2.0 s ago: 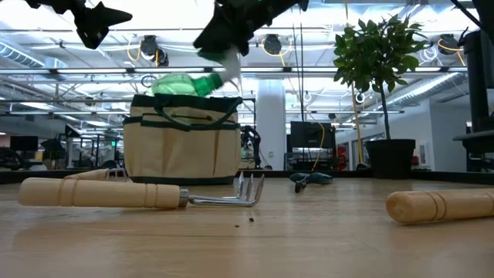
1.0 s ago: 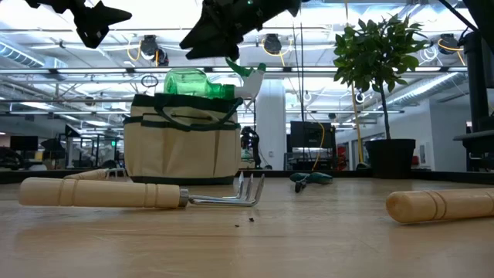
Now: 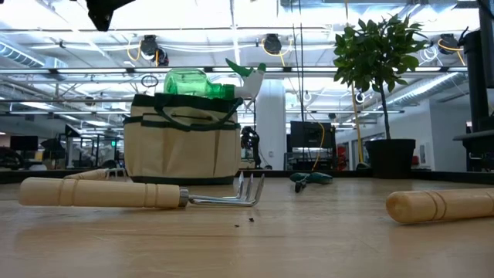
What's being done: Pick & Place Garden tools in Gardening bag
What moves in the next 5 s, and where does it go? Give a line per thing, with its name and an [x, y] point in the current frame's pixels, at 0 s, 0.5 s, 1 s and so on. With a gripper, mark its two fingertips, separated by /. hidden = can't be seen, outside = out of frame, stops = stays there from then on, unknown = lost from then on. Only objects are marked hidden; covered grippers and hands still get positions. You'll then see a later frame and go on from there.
green spray bottle: [211, 86] [211, 86] [211, 86] [211, 86] [211, 86] [211, 86] [211, 86] [200, 67] [197, 57] [182, 65] [180, 74]
robot's right gripper: outside outside [304, 33]/[305, 45] [285, 68]/[289, 84] [259, 74]/[265, 88] [245, 76]/[251, 91] [247, 81]/[251, 90] [236, 53]/[237, 56] [234, 34]/[235, 35] [215, 47]/[214, 43] [213, 52]/[210, 48]

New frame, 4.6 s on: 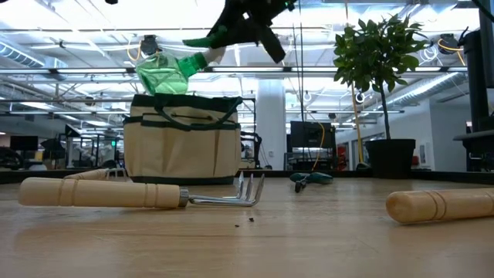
green spray bottle: [178, 67] [181, 76] [181, 83] [183, 100] [183, 105] [183, 109] [183, 113] stops
robot's left gripper: outside outside outside outside outside outside outside outside outside outside [148, 5]/outside
robot's right gripper: [211, 45]/[209, 41] [215, 55]/[211, 50] [218, 64]/[214, 59] [211, 80]/[204, 71] [200, 66]/[193, 55] [198, 56]/[193, 46] [239, 71]/[235, 67] [297, 92]/[295, 92] [316, 116]/[310, 115] [335, 144]/[319, 139] [334, 161]/[316, 155]

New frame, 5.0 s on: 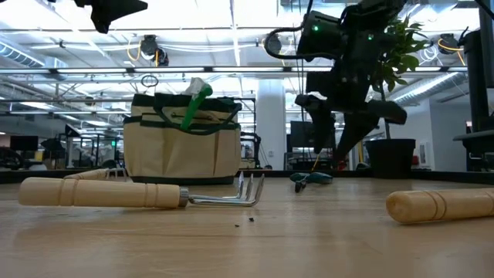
dark green pruning shears: [310, 181] [310, 181] [309, 181] [318, 180] [302, 115] [291, 51] [272, 3] [230, 11] [208, 35] [193, 58] [193, 78]
robot's right gripper: [334, 161]/[316, 155] [327, 180]/[310, 172] [322, 194]/[313, 190] [317, 191]/[314, 190] [292, 108]/[291, 108] [278, 19]/[278, 21] outside outside [212, 13]/[212, 16] [192, 26]/[192, 29] [191, 44]/[192, 47]

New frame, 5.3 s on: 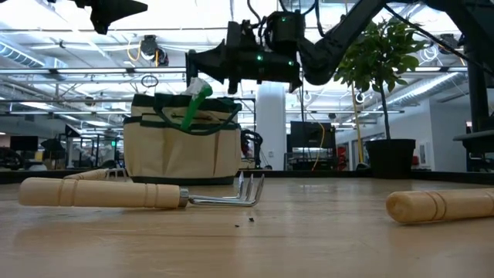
robot's left gripper: [148, 7]/outside [148, 8]/outside [148, 9]/outside [148, 8]/outside [148, 9]/outside [148, 9]/outside [149, 10]/outside [151, 30]/[154, 9] [142, 55]/[148, 35] [113, 93]/[124, 79] [84, 113]/[100, 104]
robot's right gripper: [189, 55]/[190, 58] [189, 63]/[190, 65] [186, 71]/[190, 78] [184, 55]/[188, 66] outside/[200, 7] outside outside outside outside outside outside

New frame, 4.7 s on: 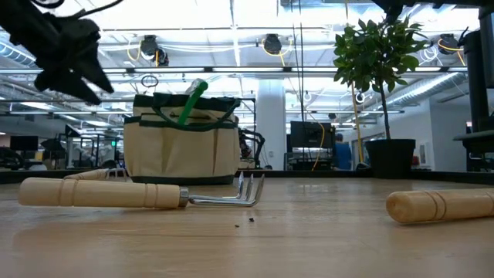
green spray bottle: [181, 113] [181, 113] [181, 113] [181, 113] [181, 113] [181, 113] [180, 113] [169, 112] stops
wooden-handled wire hand cultivator: [95, 177] [95, 177] [95, 177] [95, 177] [95, 177] [95, 177] [90, 176] [64, 165] [86, 106] [122, 34] [164, 6]
robot's left gripper: [101, 103]/[113, 92] [81, 115]/[98, 106] [82, 119]/[82, 115] [68, 144]/[89, 141] [70, 159]/[94, 158] [57, 176]/[81, 181] [63, 189]/[72, 190] [28, 170]/[36, 171] [75, 113]/[82, 111] [116, 31]/[121, 26] outside
robot's right gripper: outside outside outside outside outside outside outside outside outside outside/[328, 2] outside

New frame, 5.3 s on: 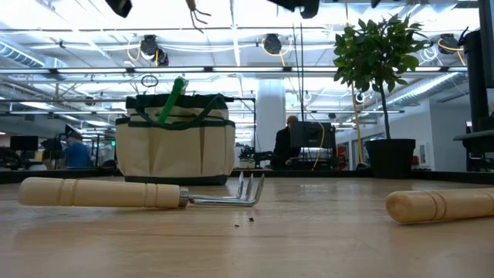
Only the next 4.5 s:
wooden-handled wire hand cultivator: [191, 3] [211, 8] [228, 13] [234, 17] [236, 26] [238, 35] [232, 18] [224, 6] [208, 30] [197, 56]
robot's left gripper: outside outside [226, 4]/outside [231, 11]/[234, 5] [230, 17]/[234, 11] [227, 24]/[236, 4] [201, 26]/[209, 5] [154, 35]/[164, 21] [152, 33]/[162, 19] [151, 34]/[160, 22]
robot's right gripper: outside [224, 14]/outside [221, 17]/[222, 3] [221, 16]/[222, 9] [225, 24]/[225, 21] [227, 31]/[228, 28] [224, 19]/[225, 20] outside [199, 8]/[200, 13] [190, 48]/[191, 52]

